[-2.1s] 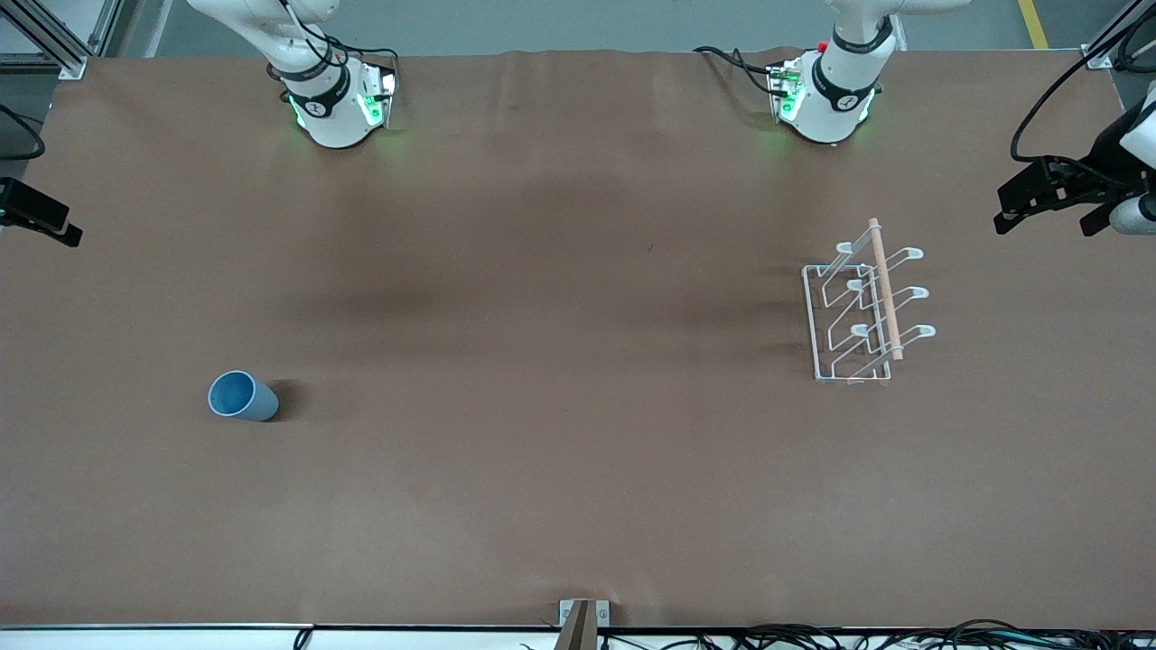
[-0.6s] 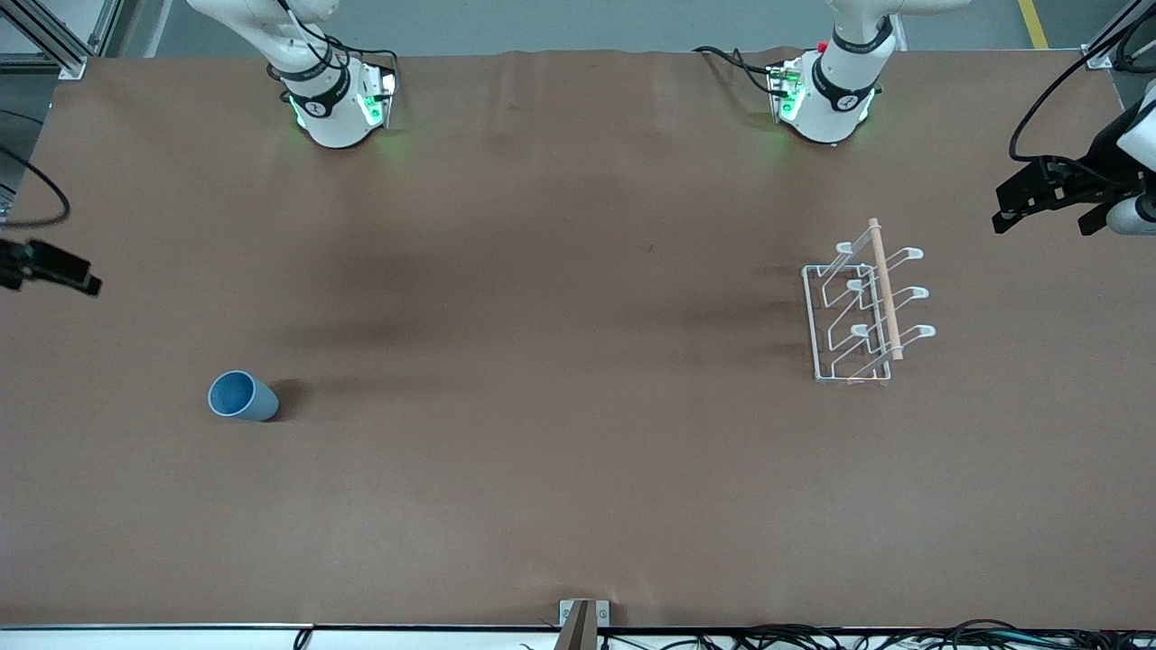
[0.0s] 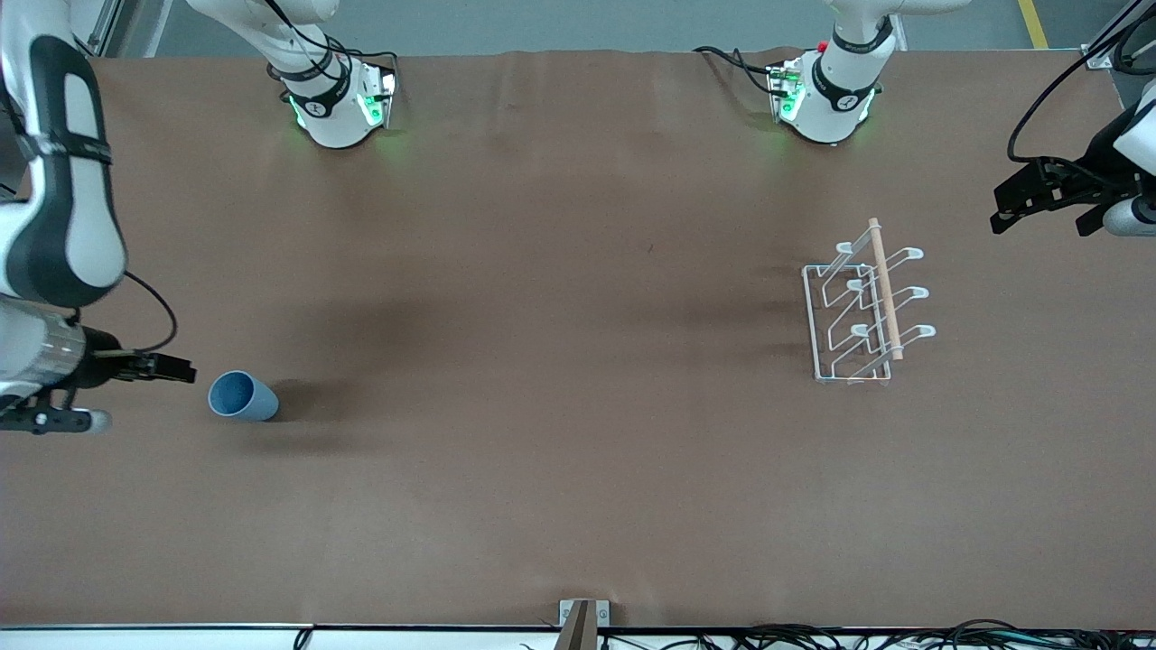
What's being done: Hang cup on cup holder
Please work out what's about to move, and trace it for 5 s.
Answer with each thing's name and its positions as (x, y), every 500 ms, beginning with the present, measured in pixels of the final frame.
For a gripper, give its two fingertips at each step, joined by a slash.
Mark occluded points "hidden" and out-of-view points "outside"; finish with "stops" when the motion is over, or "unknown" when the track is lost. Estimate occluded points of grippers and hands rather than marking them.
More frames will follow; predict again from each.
blue cup: (242, 395) (242, 395) (242, 395) (245, 395) (264, 388) (326, 359) (396, 323) (484, 273) (538, 240) (559, 218) (562, 215)
robot's left gripper: (997, 228)/(1076, 229) (996, 229)/(1075, 230) (994, 230)/(1073, 232) (994, 230)/(1072, 232) (993, 230)/(1072, 232) (994, 230)/(1073, 232) (997, 228)/(1077, 237) (959, 213)/(1029, 257) (754, 172)/(791, 231) (640, 180)/(658, 240) (610, 163)/(625, 224)
robot's right gripper: (134, 374)/(190, 376) (172, 383)/(222, 381) (192, 396)/(237, 393) (221, 395)/(230, 395) (221, 397)/(223, 397) (264, 376)/(266, 376) (388, 319)/(389, 319) (476, 272)/(477, 272) (532, 235)/(533, 235) (553, 213)/(554, 213) (552, 213)/(553, 213)

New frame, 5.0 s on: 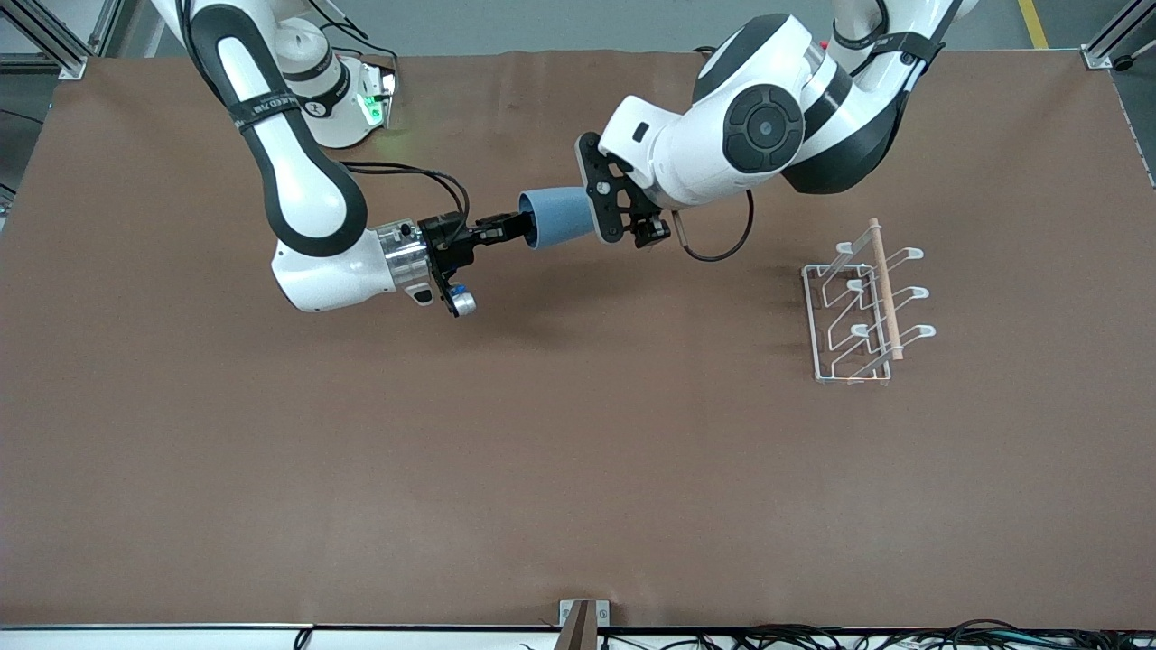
blue cup: (562, 215) (562, 215) (562, 215) (562, 215) (596, 223) (660, 237) (724, 251) (819, 276) (862, 304) (863, 317) (862, 328)
robot's left gripper: (611, 163)/(626, 224) (586, 182)/(601, 243) (563, 184)/(579, 246) (548, 183)/(561, 240) (549, 191)/(560, 238) (575, 210)/(586, 257) (704, 231)/(719, 277) (824, 264)/(826, 312) (870, 291)/(867, 337) (887, 304)/(884, 347) (884, 312)/(881, 353)
robot's right gripper: (552, 213)/(553, 213) (552, 212)/(553, 213) (552, 211)/(553, 211) (552, 210)/(553, 210) (552, 212)/(554, 212) (507, 235)/(523, 236) (359, 295)/(393, 299) (195, 345)/(252, 351) (52, 311)/(123, 322) outside/(71, 254) outside/(67, 248)

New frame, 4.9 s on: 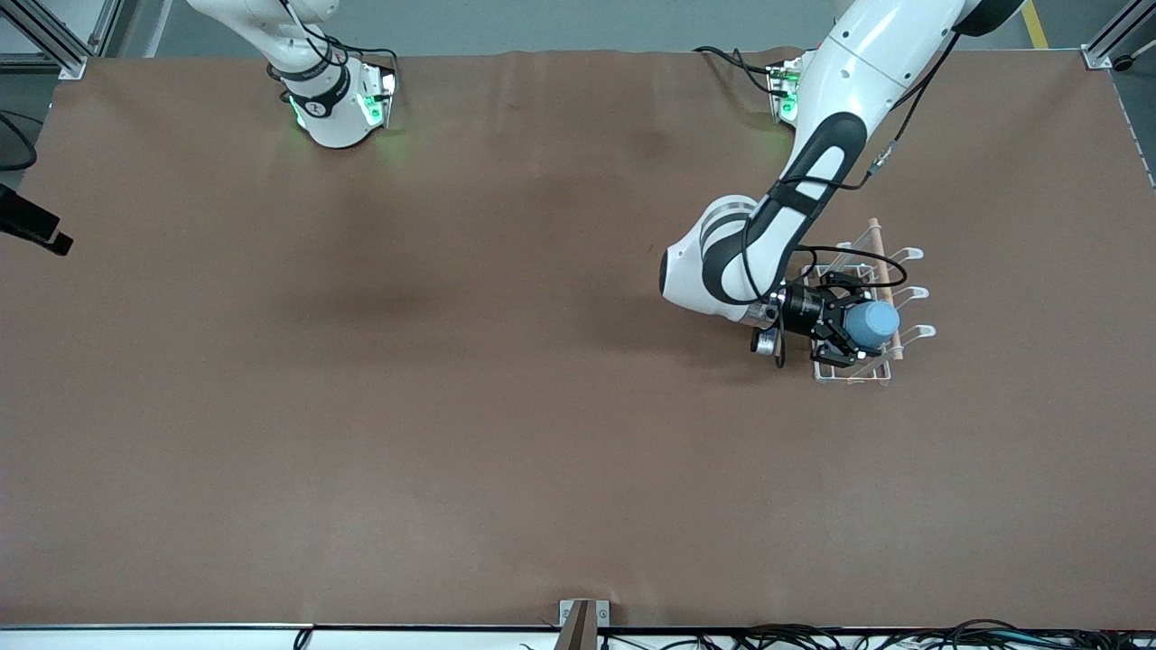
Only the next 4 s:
blue cup: (863, 327) (857, 333) (850, 340) stops
robot's left gripper: (886, 310)/(883, 352) (882, 311)/(881, 350) (881, 297)/(891, 347) (889, 296)/(907, 346) (907, 300)/(972, 329) (929, 285)/(1012, 298) (972, 236)/(1051, 243) (998, 231)/(1080, 233) (984, 220)/(1062, 216)

